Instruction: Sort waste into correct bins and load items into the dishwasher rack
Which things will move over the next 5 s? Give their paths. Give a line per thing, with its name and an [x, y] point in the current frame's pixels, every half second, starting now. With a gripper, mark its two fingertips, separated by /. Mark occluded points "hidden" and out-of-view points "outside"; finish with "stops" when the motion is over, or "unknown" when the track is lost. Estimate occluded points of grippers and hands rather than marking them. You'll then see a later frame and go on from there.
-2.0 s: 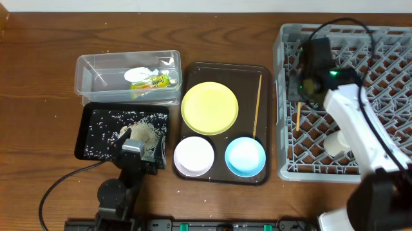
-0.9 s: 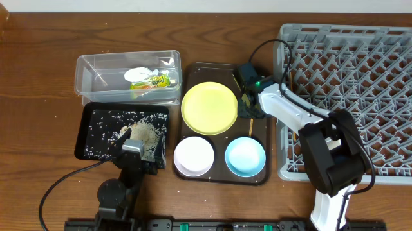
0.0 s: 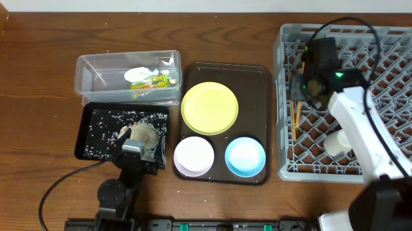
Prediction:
wooden chopstick: [301, 96] [293, 106] stops
yellow plate: [209, 108] [209, 108] [209, 108] [218, 107] [281, 65] [326, 60] [325, 72] [319, 81] stops
light blue bowl: [245, 157] [245, 157] [245, 157] [245, 157] [245, 157] [245, 157] [245, 157] [245, 157] [243, 153] [269, 122] [311, 81]
robot's right gripper: [298, 91]/[303, 91] [245, 92]/[260, 89] [231, 109]/[239, 108] [247, 100]/[247, 100] [326, 69]/[326, 69] [364, 65]/[364, 65] [321, 62]/[339, 62] [257, 123]/[272, 118] [254, 148]/[259, 145] [267, 119]/[267, 119] [402, 88]/[402, 88]

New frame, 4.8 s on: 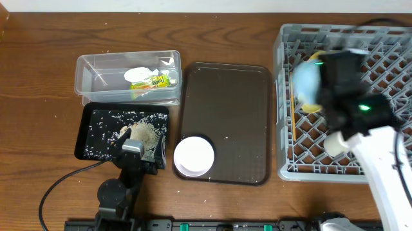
light blue bowl: [311, 81] hidden [378, 86] [372, 88] [362, 90] [351, 93] [351, 93] [351, 93] hidden [351, 93] [351, 93]
pale pink bowl: [194, 156] [194, 156] [194, 156] [194, 156] [194, 156] [194, 156] [199, 150] [209, 141] [337, 63] hidden hidden
robot's right gripper: [349, 87]/[349, 87] outside [393, 98]/[395, 99] [375, 98]/[381, 100] [327, 85]/[341, 88] [218, 129]/[233, 122] [204, 149]/[212, 144] [218, 141]/[218, 141] [373, 78]/[373, 78] outside outside

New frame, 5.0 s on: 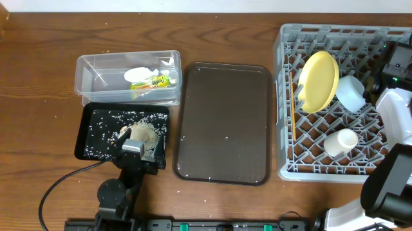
pale pink bowl: hidden hidden [404, 67] hidden [384, 93] stops
robot's right gripper: outside outside [395, 82]/outside [369, 66]/[400, 68] [264, 111]/[291, 103] [235, 150]/[261, 133] [246, 128]/[274, 94] [290, 142]/[328, 117] [285, 147]/[319, 130] [281, 143]/[314, 127] [281, 143]/[314, 127]

